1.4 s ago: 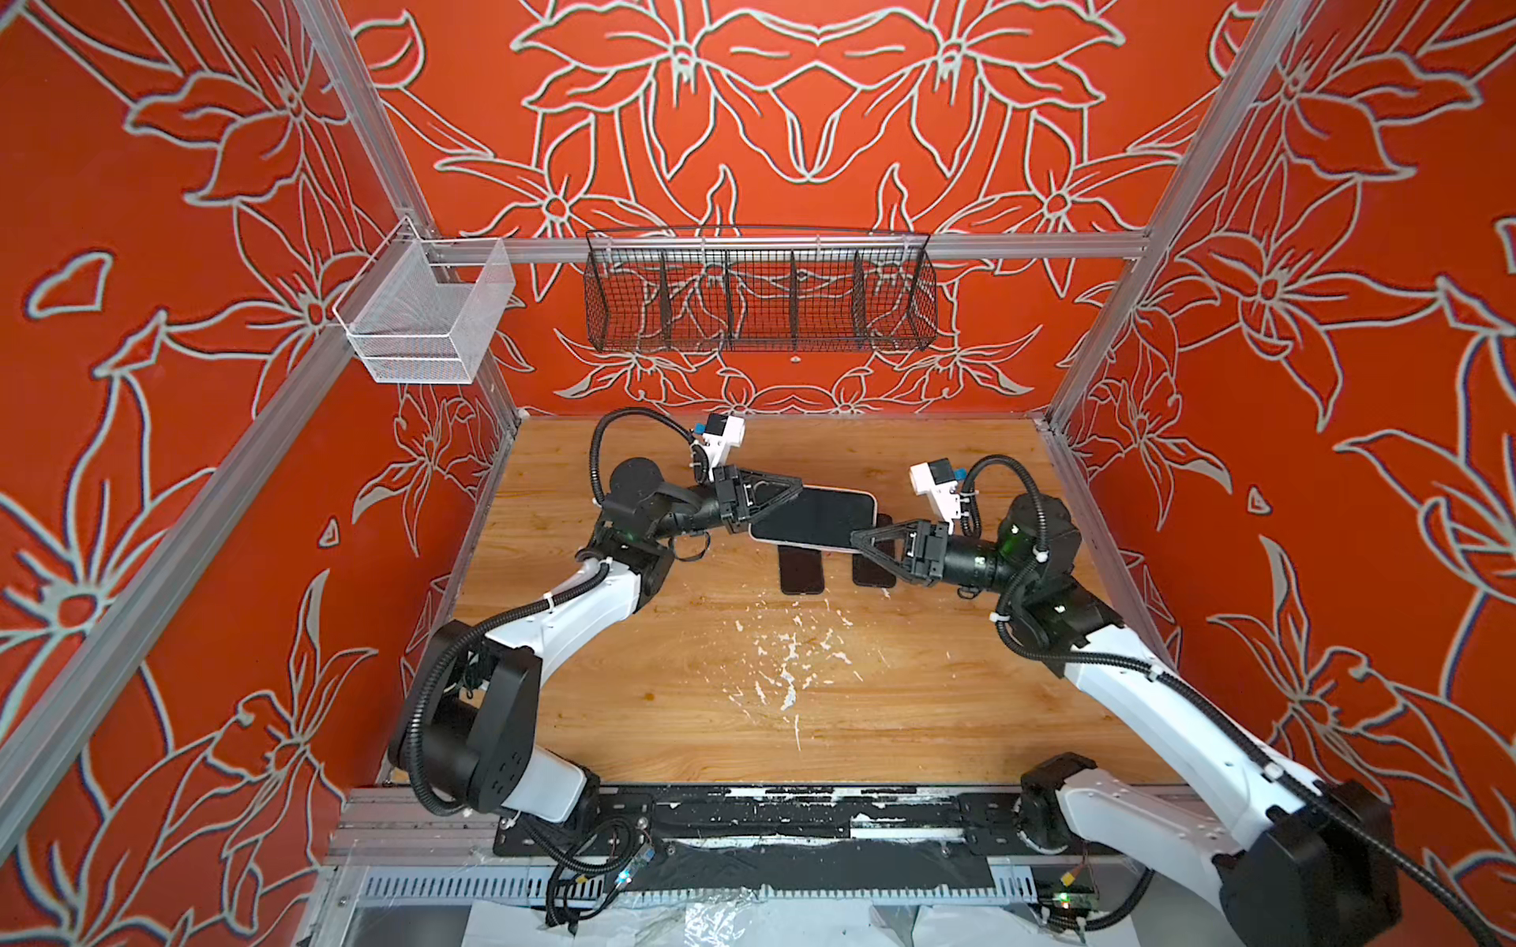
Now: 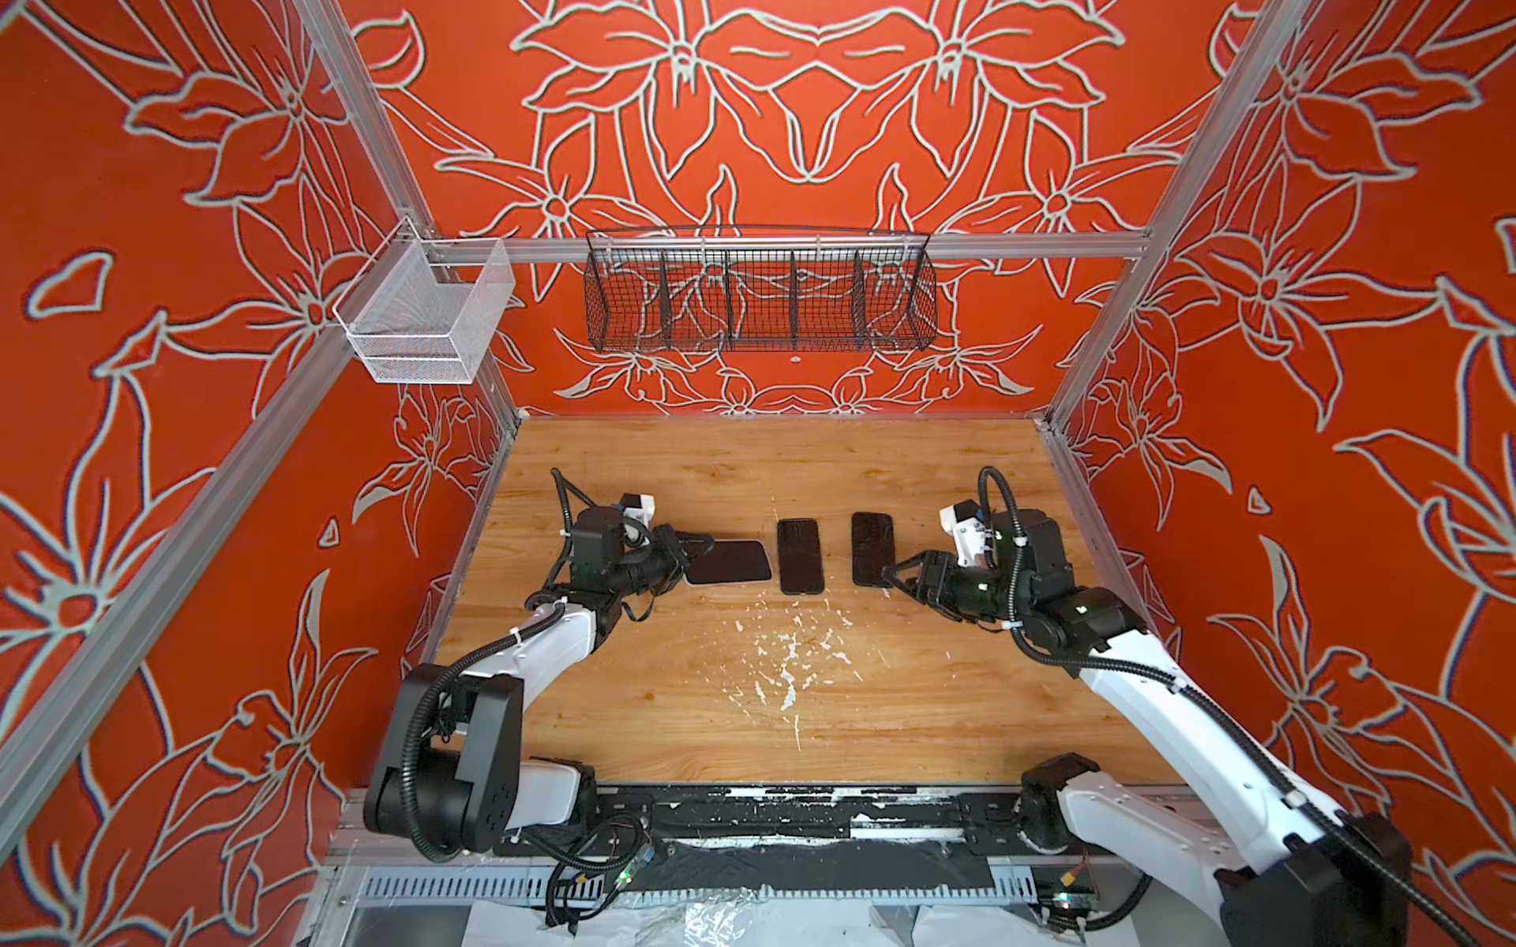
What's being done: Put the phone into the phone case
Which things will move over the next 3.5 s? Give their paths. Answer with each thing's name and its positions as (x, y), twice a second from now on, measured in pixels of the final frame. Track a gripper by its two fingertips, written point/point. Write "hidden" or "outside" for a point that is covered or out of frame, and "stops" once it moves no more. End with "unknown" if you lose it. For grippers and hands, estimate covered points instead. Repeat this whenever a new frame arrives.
robot's left gripper: (709, 544)/(711, 541) (705, 558)/(707, 554) (693, 549)/(710, 527) (646, 513)/(685, 486) (543, 549)/(602, 523) (574, 576)/(631, 567) (589, 565)/(642, 561) (590, 564)/(644, 561)
robot's right gripper: (886, 573)/(905, 584) (884, 577)/(903, 588) (883, 576)/(902, 587) (904, 574)/(929, 582) (989, 550)/(1034, 557) (975, 576)/(1017, 578) (969, 559)/(1008, 560) (964, 553)/(1003, 553)

